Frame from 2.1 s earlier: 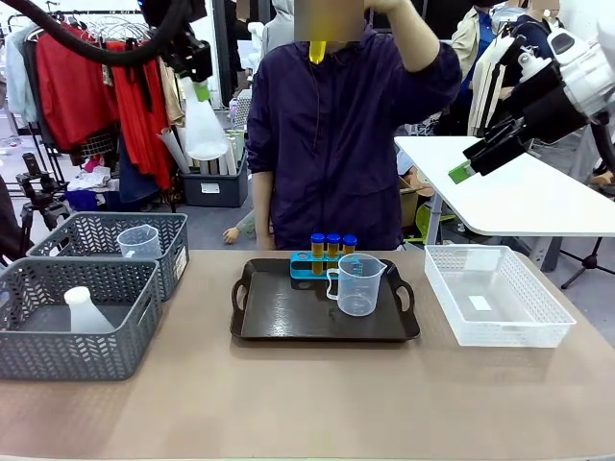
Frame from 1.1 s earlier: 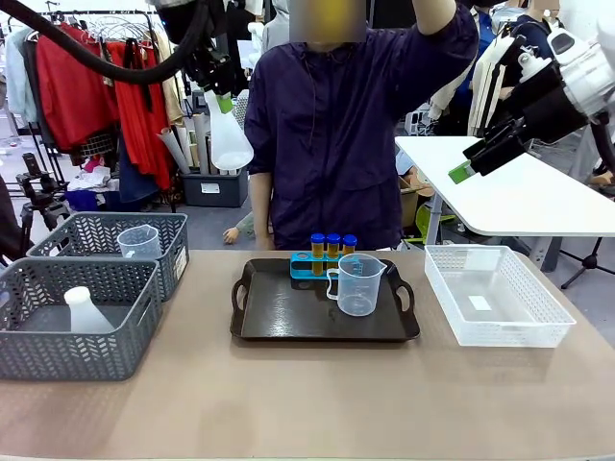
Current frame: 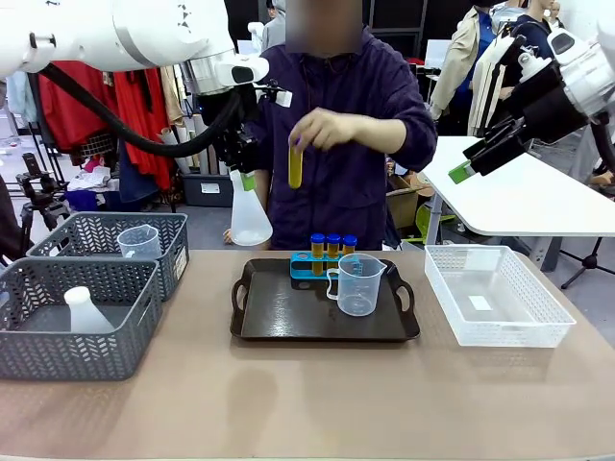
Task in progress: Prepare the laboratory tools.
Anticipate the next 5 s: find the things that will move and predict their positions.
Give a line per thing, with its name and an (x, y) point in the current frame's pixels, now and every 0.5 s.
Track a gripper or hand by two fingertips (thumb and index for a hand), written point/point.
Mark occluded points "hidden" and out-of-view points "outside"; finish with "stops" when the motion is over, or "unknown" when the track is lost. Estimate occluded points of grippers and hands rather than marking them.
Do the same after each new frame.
translucent white conical flask: (249, 212) (248, 211) (245, 209) (238, 206) (229, 201) (244, 212) (259, 224) (272, 235) (277, 241) (287, 261) (286, 271)
blue-capped test tube of yellow liquid: (295, 164) (300, 220) (302, 245) (302, 255) stops
hand on the left: (268, 251)/(262, 260) (268, 250)/(263, 260) (271, 249)/(265, 260) (277, 248)/(271, 259) (284, 248)/(280, 258) outside outside outside outside outside outside
hand on the right: (301, 144)/(290, 143) (305, 204)/(295, 204) (307, 226)/(297, 227) (333, 238)/(328, 240) (401, 247)/(407, 253) outside outside outside outside outside outside
robot's left gripper: (251, 189)/(242, 184) (249, 187)/(240, 182) (249, 187)/(240, 182) (233, 178)/(224, 173) (230, 177)/(220, 172) (231, 178)/(222, 173) (255, 196)/(248, 189) (277, 217)/(270, 209) (281, 221)/(275, 213) (294, 245)/(288, 237) (292, 253)/(286, 244)

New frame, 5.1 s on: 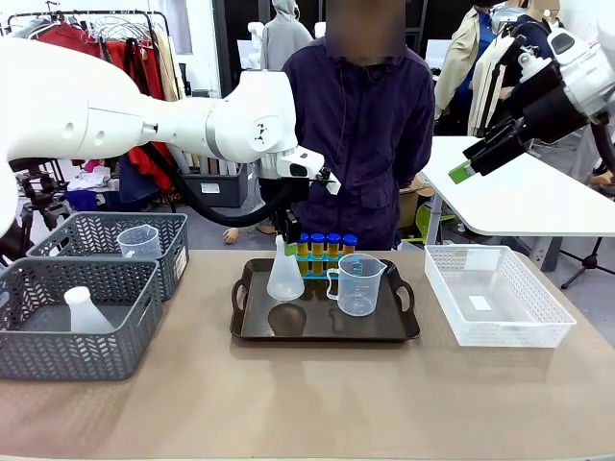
translucent white conical flask: (285, 273) (285, 281) stops
robot's left gripper: (291, 255)/(285, 247) (292, 263)/(286, 254) (292, 265)/(286, 257) (293, 266)/(286, 254) (296, 264)/(283, 244) (295, 263)/(283, 244) (296, 264)/(283, 244) (297, 260)/(284, 241) (301, 214)/(289, 201) (290, 181)/(281, 166) (263, 175)/(260, 157)

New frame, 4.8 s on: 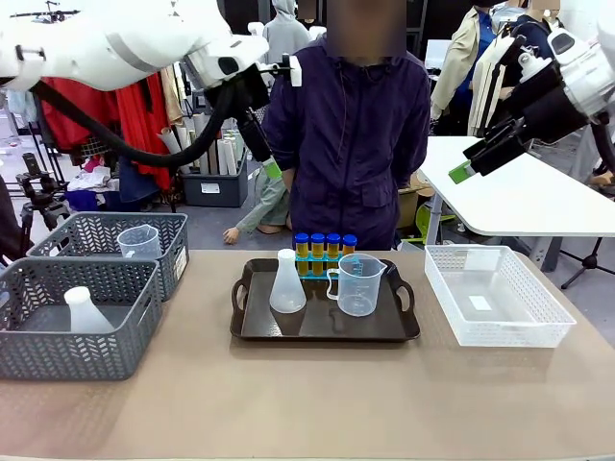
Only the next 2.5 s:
robot's left gripper: (274, 176)/(270, 158) (245, 177)/(242, 160) (237, 173)/(231, 156) (241, 172)/(235, 154) stops

